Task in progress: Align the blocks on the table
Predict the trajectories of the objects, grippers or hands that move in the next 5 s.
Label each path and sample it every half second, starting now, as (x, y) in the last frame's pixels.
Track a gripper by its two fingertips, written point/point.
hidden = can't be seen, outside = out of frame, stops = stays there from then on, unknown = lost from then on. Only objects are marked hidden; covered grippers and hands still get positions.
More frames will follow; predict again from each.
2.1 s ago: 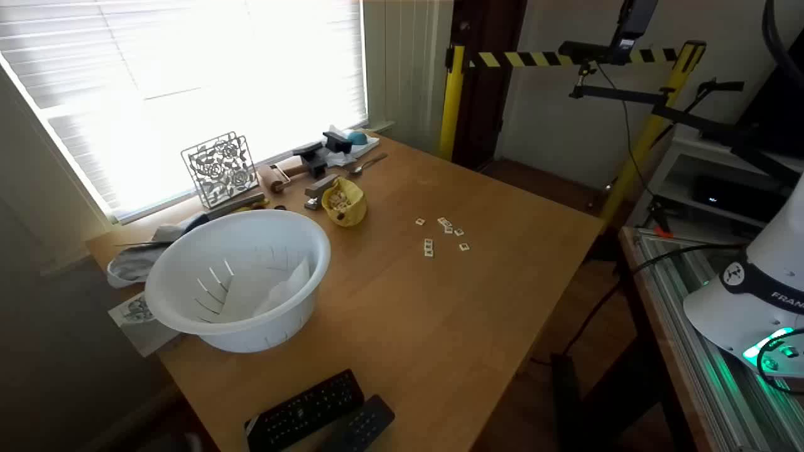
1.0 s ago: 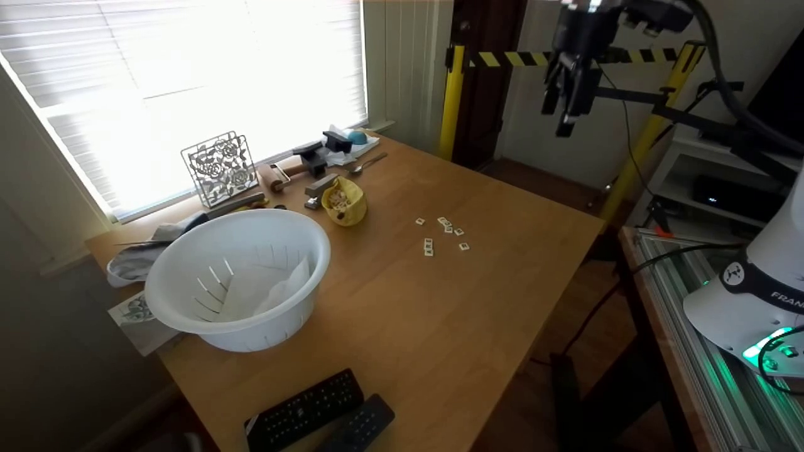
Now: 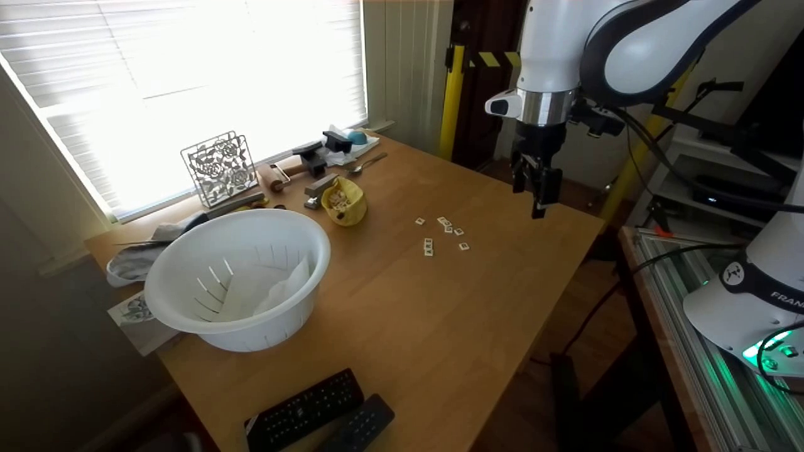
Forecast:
small cream letter tile: (464, 246) (464, 246) (464, 246) (464, 247) (464, 247) (460, 254) (453, 262) (445, 264) (436, 263) stops
gripper: (518, 192)/(535, 215) (514, 194)/(529, 219) (500, 219)/(507, 238) (480, 240)/(481, 246) (471, 245)/(471, 245) (464, 251)/(464, 252) (458, 263)/(458, 264) (451, 265)/(451, 265) (441, 262)/(441, 263) stops

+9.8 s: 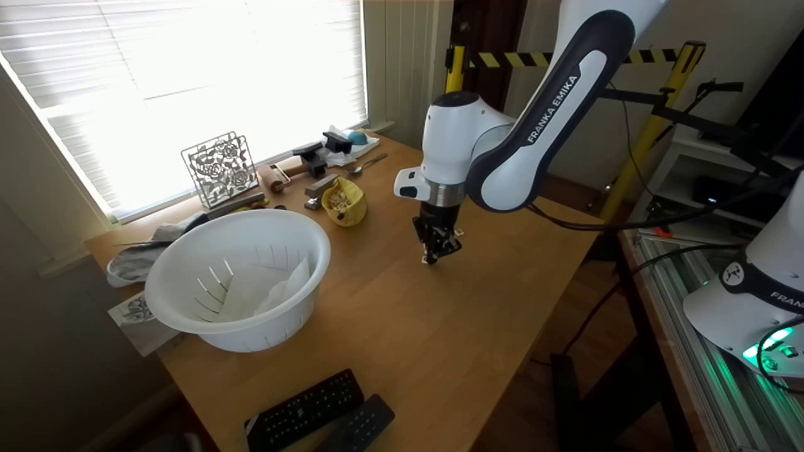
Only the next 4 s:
gripper: (431, 261)/(432, 262) (432, 261)/(433, 261) (433, 260)/(433, 260) (433, 259)/(434, 259) (434, 257)/(434, 258) (436, 250)/(436, 251) (433, 238)/(435, 239) (434, 215)/(445, 230) (435, 197)/(446, 222)

